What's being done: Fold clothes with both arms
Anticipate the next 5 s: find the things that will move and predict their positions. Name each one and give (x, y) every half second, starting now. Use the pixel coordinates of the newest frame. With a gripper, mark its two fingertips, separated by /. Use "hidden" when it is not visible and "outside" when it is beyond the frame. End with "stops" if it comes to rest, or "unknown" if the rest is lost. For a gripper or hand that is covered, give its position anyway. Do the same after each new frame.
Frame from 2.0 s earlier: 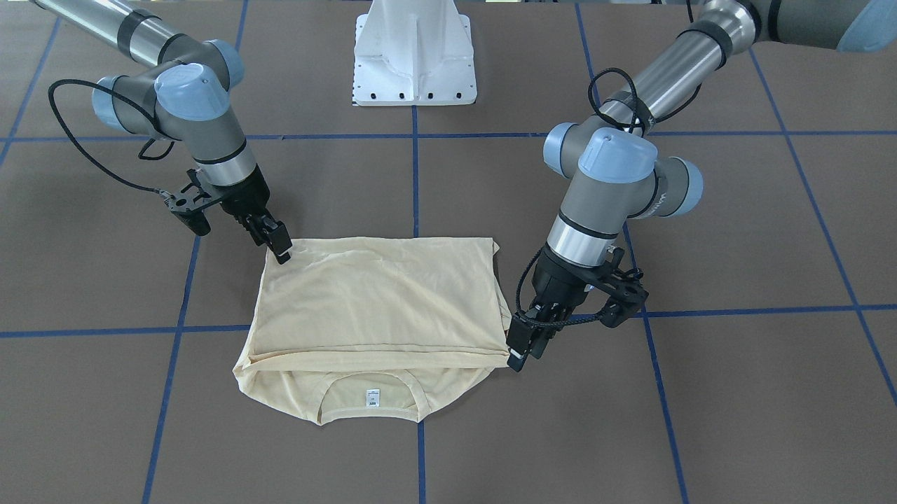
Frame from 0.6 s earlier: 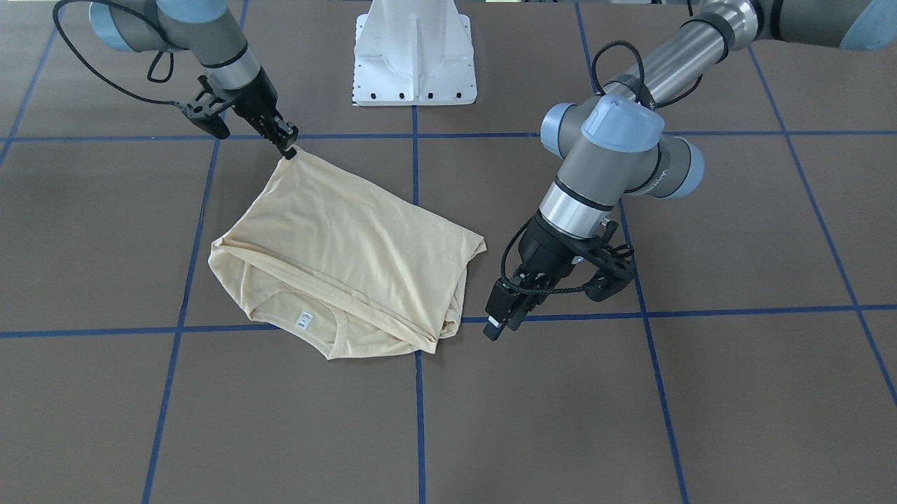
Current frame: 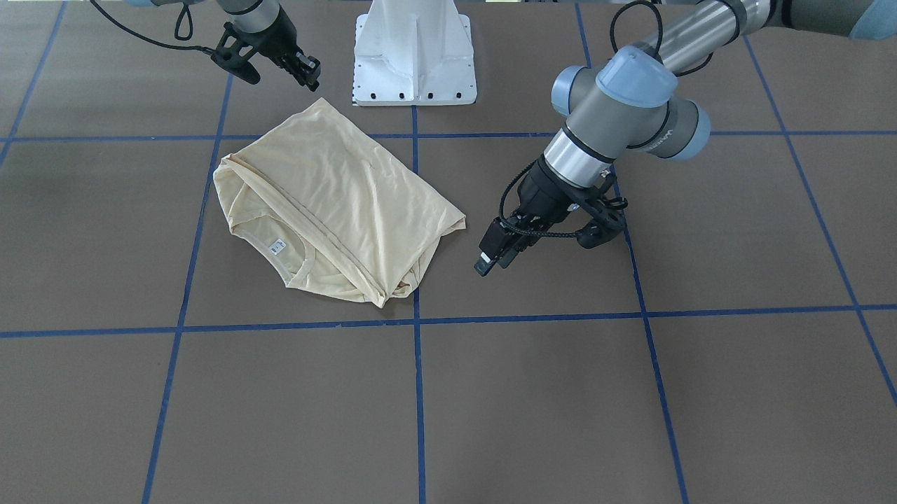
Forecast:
cream T-shirt: (334, 209) (334, 209) (334, 209) (334, 209) (334, 209) (334, 209) (355, 232) (380, 259) (399, 280) (402, 284) (406, 288)
robot's left gripper: (499, 267)/(480, 274) (485, 228)/(465, 236) (475, 211)/(454, 220) (468, 208)/(447, 217) (467, 209)/(448, 218) (463, 212)/(446, 219) (457, 223)/(456, 223) (480, 279)/(479, 280) (488, 377)/(486, 378) (499, 378)/(475, 384) (538, 322)/(498, 324)
robot's right gripper: (316, 89)/(308, 85) (317, 99)/(287, 81) (283, 170)/(253, 146) (269, 206)/(239, 181) (266, 220)/(235, 195) (265, 221)/(234, 196) (264, 222)/(233, 197) (263, 222)/(232, 197) (265, 222)/(234, 197) (298, 226)/(264, 205) (359, 201)/(317, 190)

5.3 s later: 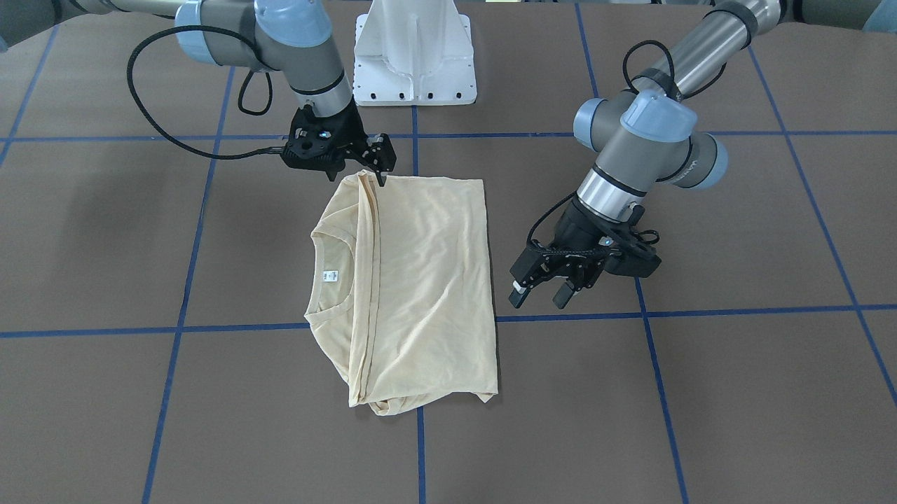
robot's right gripper: (382, 183)/(337, 179) (377, 173)/(352, 179) (362, 185)/(357, 188) (374, 181)/(352, 191) (373, 181)/(351, 190) (359, 185)/(358, 185) (338, 175)/(337, 176) (336, 173)/(334, 173) (358, 175)/(326, 174) (358, 183)/(333, 175) (351, 186)/(328, 175)

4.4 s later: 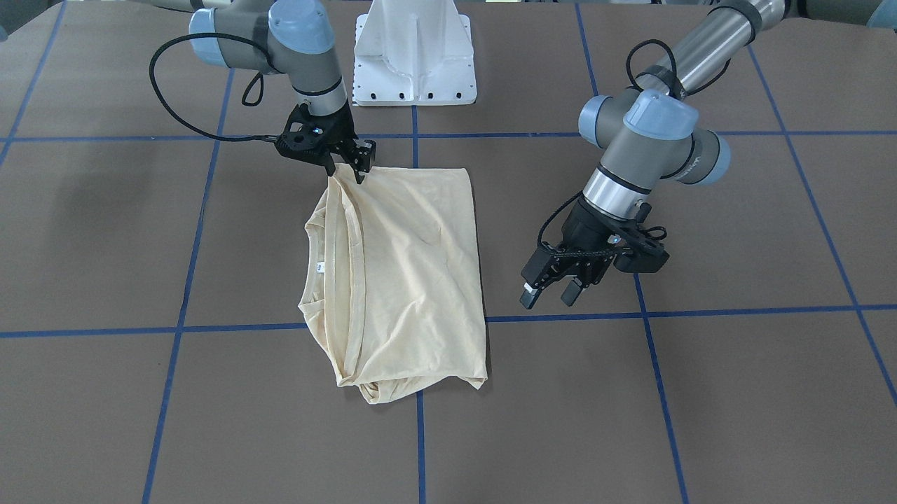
robot's left gripper: (564, 305)/(525, 307) (563, 305)/(525, 307) (562, 305)/(524, 306) (563, 304)/(525, 306) (563, 304)/(525, 306) (547, 289)/(519, 298) (509, 230)/(491, 240) (484, 188)/(468, 200) (478, 178)/(462, 190) (471, 178)/(459, 187) (459, 180)/(459, 180)

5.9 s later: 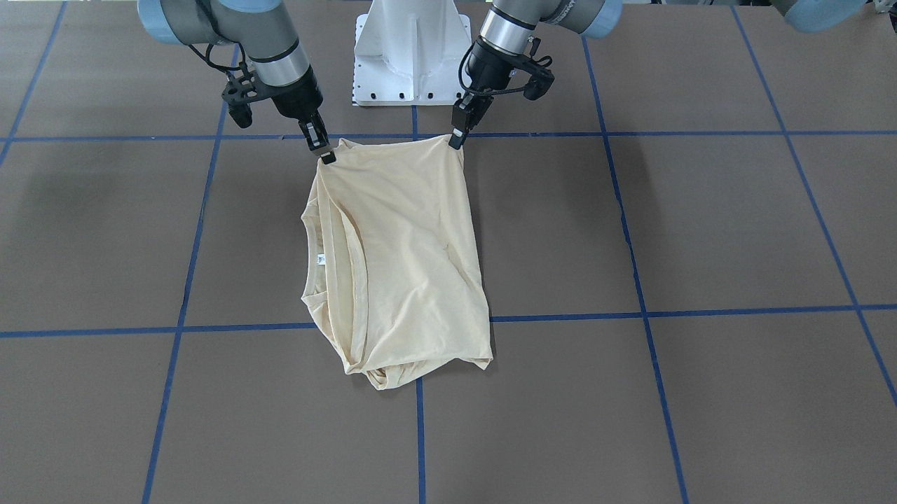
cream T-shirt: (397, 260) (399, 273) (402, 286) (404, 298) (405, 304) (406, 310) (406, 313) stops
robot's left gripper: (454, 148)/(453, 149) (454, 146)/(454, 146) (481, 204)/(481, 204) (489, 259)/(488, 259) (489, 306)/(489, 307) (483, 330)/(482, 330) (485, 344)/(484, 344) (488, 349)/(485, 351) (510, 362)/(494, 374) (519, 355)/(499, 367) (578, 314)/(550, 316)
robot's right gripper: (330, 162)/(330, 160) (322, 155)/(322, 154) (318, 221)/(318, 220) (324, 272)/(324, 271) (330, 302)/(330, 301) (336, 322)/(335, 320) (331, 337)/(331, 335) (334, 349)/(334, 346) (318, 386)/(313, 350) (301, 390)/(288, 338) (166, 385)/(137, 344)

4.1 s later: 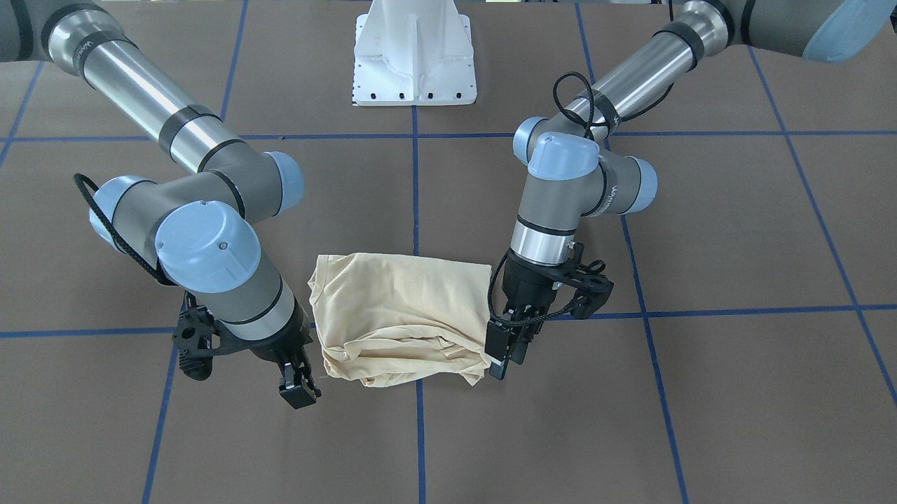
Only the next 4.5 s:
robot's left gripper: (514, 363)/(495, 377) (530, 344)/(508, 354) (609, 304)/(578, 302) (764, 281)/(726, 270) outside/(883, 242) outside outside outside outside outside
robot's right gripper: (313, 394)/(306, 345) (277, 386)/(259, 336) (108, 385)/(73, 349) outside outside outside outside outside outside outside

